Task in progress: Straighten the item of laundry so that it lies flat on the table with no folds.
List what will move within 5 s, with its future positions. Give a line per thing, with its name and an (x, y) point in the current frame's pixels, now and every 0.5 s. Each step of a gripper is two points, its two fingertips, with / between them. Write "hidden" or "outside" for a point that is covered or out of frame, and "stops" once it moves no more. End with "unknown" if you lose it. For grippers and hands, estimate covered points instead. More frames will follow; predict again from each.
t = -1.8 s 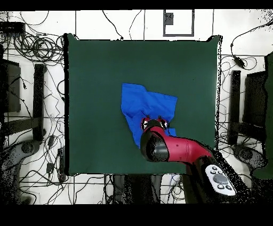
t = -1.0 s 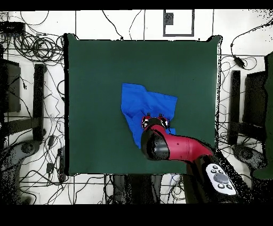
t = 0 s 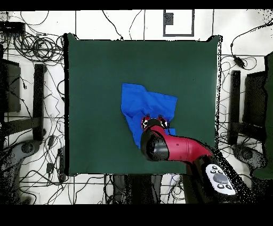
gripper: (150, 114)/(158, 115) (149, 114)/(157, 115) (146, 115)/(155, 115) (144, 119)/(152, 119) (145, 121)/(153, 121) (151, 122)/(151, 122) (151, 122)/(151, 122) (148, 122)/(148, 122) (147, 124)/(147, 124) (146, 126)/(146, 126) (145, 129)/(145, 129)

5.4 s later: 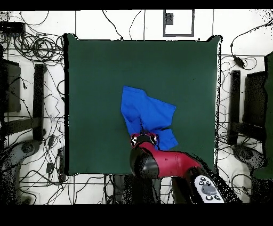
gripper: (143, 130)/(145, 130) (141, 130)/(149, 130) (140, 130)/(149, 130) (136, 128)/(144, 128) (135, 127)/(143, 127) (135, 127)/(143, 127) (138, 126)/(146, 126) (146, 126)/(154, 127) (147, 127)/(155, 127) (145, 125)/(153, 126) (141, 124)/(149, 124)

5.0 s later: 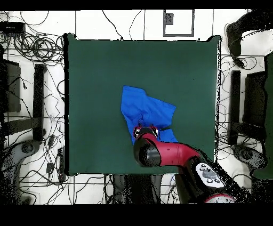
gripper: (142, 124)/(150, 124) (139, 125)/(147, 125) (134, 127)/(142, 126) (132, 127)/(139, 127) (136, 127)/(136, 127) (136, 126)/(136, 126) (132, 126)/(140, 126) (131, 126)/(139, 126) (129, 124)/(138, 124) (131, 121)/(139, 121) (133, 120)/(138, 120)

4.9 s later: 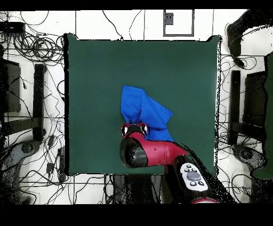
gripper: (132, 120)/(139, 120) (136, 120)/(136, 120) (136, 120)/(136, 120) (135, 120)/(136, 120) (131, 120)/(140, 120) (131, 120)/(139, 120) (131, 122)/(139, 122) (131, 127)/(139, 126) (133, 130)/(139, 129) (137, 130)/(137, 130) (137, 130)/(137, 130)

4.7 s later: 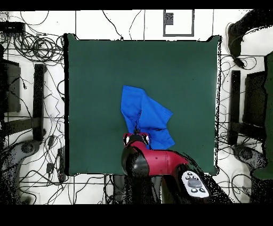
gripper: (137, 130)/(137, 130) (136, 130)/(139, 130) (134, 130)/(142, 130) (133, 130)/(142, 130) (134, 128)/(142, 128) (134, 128)/(142, 128) (134, 126)/(143, 126) (135, 126)/(143, 126) (139, 127)/(139, 127) stops

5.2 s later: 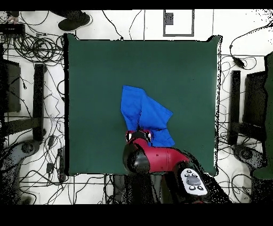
blue shirt: (146, 122) (146, 122) (146, 122) (146, 122) (145, 123) (144, 123) (144, 124) (144, 124) (143, 125) (141, 125) (140, 125)
gripper: (140, 127)/(140, 127) (140, 128)/(140, 128) (140, 130)/(140, 130) (139, 133)/(139, 133) (133, 139)/(133, 139) (127, 144)/(127, 144) (127, 146)/(127, 146) (128, 147)/(128, 147) (123, 147)/(123, 147) (113, 148)/(113, 148) (111, 147)/(111, 147)

